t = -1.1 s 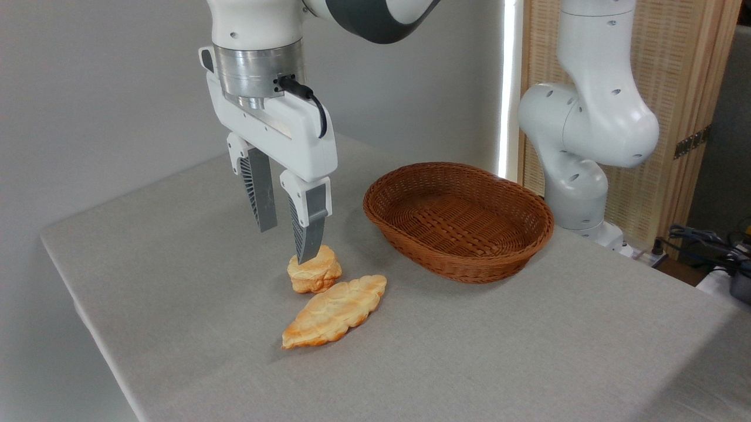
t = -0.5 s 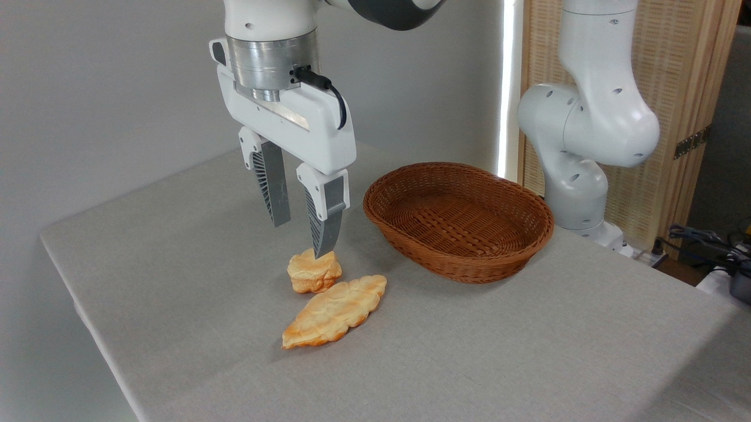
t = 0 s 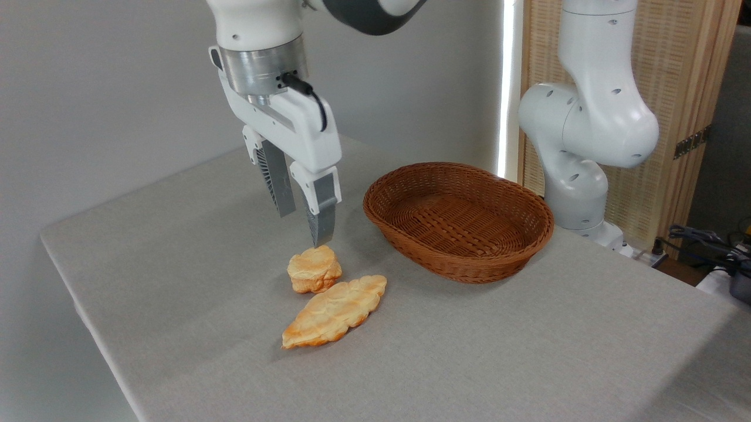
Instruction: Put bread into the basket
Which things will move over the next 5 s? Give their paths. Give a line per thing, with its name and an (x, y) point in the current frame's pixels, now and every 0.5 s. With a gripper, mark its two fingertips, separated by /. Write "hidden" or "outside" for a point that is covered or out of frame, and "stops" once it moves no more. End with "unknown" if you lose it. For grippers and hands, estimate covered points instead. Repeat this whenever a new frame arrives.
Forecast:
small round bread roll: (315, 270) (315, 270) (315, 270) (315, 270) (314, 269) (318, 259) (350, 212) (382, 176) (407, 182) (406, 210) (407, 210)
robot gripper: (323, 245)/(287, 215) (320, 258)/(297, 226) (313, 281)/(299, 250) (312, 290)/(301, 261) (309, 287)/(300, 262) (311, 269)/(307, 254) (346, 221)/(337, 208) (380, 185)/(367, 174) (406, 195)/(395, 181) (406, 199)/(384, 178) (351, 206)/(323, 179)

